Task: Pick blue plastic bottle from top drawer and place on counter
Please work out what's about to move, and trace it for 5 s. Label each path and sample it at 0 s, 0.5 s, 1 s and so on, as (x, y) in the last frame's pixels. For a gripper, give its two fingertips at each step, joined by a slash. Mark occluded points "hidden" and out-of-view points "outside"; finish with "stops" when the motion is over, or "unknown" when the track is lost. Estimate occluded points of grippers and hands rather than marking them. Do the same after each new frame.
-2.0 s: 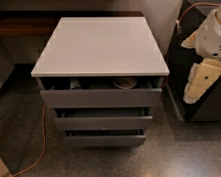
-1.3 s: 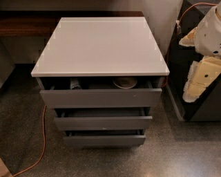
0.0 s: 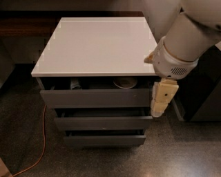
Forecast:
robot gripper: (145, 61)/(155, 116) (140, 64)/(150, 117) (135, 67)/(144, 118) (129, 71)/(139, 120) (124, 75)/(133, 121) (121, 76)/(131, 116) (118, 80)/(130, 112) (119, 80)/(130, 112) (119, 81)/(128, 109) (119, 84)/(126, 105) (121, 93)/(122, 96)

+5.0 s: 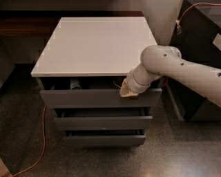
blue plastic bottle: (75, 82) (75, 82) (75, 82) (75, 82) (75, 82) (75, 82) (75, 82) (75, 82) (75, 83) (75, 84) (74, 86)
white paper bowl: (125, 81) (125, 81) (125, 81) (125, 81) (125, 81) (125, 81) (125, 81) (125, 81) (125, 82) (125, 83) (126, 85)
robot gripper: (121, 93)/(122, 96) (119, 92)/(121, 95) (119, 92)/(121, 95) (119, 90)/(122, 99) (117, 84)/(125, 108) (116, 81)/(126, 111) (116, 84)/(123, 104) (117, 88)/(120, 100) (117, 89)/(119, 98) (118, 91)/(120, 101) (119, 94)/(120, 103)

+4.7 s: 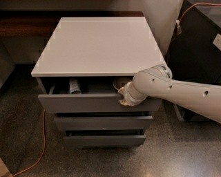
blue plastic bottle: (75, 85) (74, 87) (74, 89) (74, 91) (73, 92) (73, 93) (73, 94) stops
gray drawer: (101, 94) (101, 95) (101, 97) (100, 98) (100, 99) (100, 100) stops
white paper bowl: (125, 84) (126, 86) (126, 88) (126, 90) (126, 91) (127, 92) (127, 93) stops
robot gripper: (118, 92)/(120, 101) (119, 95)/(121, 104) (120, 97)/(121, 107) (121, 99)/(122, 109) (121, 101)/(123, 111) (122, 102)/(124, 113) (122, 104)/(124, 114) (123, 104)/(125, 115) (123, 104)/(125, 115) (123, 104)/(125, 117) (124, 103)/(132, 132)

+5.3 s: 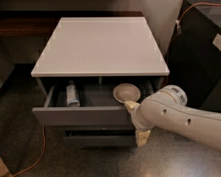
blue plastic bottle: (73, 95) (73, 95) (73, 95) (73, 95) (73, 95) (73, 95) (73, 95) (72, 97) (71, 100) (71, 105) (70, 109)
gray drawer: (100, 101) (100, 101) (100, 101) (100, 101) (100, 101) (100, 101) (100, 101) (100, 103) (100, 105) (100, 108) (100, 111)
white paper bowl: (127, 94) (127, 94) (127, 94) (127, 94) (127, 94) (127, 94) (127, 94) (127, 96) (128, 99) (128, 104) (129, 108)
green can: (101, 76) (101, 76) (101, 76) (101, 76) (101, 76) (101, 76) (101, 76) (101, 78) (101, 80) (101, 83) (101, 86)
robot gripper: (125, 102)/(139, 146) (123, 99)/(139, 139) (123, 93)/(133, 123) (122, 94)/(126, 108) (121, 96)/(122, 99) (119, 99)/(120, 102) (118, 102)/(120, 105) (119, 106)/(120, 110) (120, 111)/(122, 114) (122, 116)/(124, 119) (125, 121)/(127, 124)

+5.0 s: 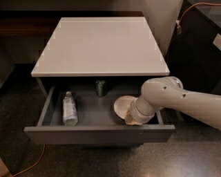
blue plastic bottle: (70, 109) (69, 114) (69, 115) (68, 118) stops
gray drawer: (100, 111) (100, 114) (99, 116) stops
white paper bowl: (129, 108) (129, 112) (129, 114) (130, 117) stops
green can: (101, 86) (101, 89) (101, 90) stops
robot gripper: (125, 121)/(127, 124) (126, 126)/(127, 130) (126, 129)/(127, 132) (125, 130)/(126, 134) (122, 127)/(124, 130) (112, 111)/(123, 120) (93, 91)/(130, 119) (83, 101)/(126, 119) (78, 101)/(121, 115) (74, 101)/(117, 111) (64, 104)/(107, 109)

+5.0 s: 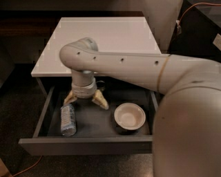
blue plastic bottle: (68, 118) (68, 118) (68, 118) (68, 118) (69, 118) (71, 119) (73, 119) (70, 117) (67, 115) (61, 112) (55, 109)
robot gripper: (64, 104)/(107, 109) (56, 109)/(99, 109) (50, 112)/(93, 109) (52, 114)/(93, 110) (56, 116)/(89, 113) (62, 120)/(83, 118) (65, 120)/(81, 119) (61, 118)/(79, 116) (57, 115)/(77, 113) (50, 112)/(72, 109) (42, 108)/(68, 106)

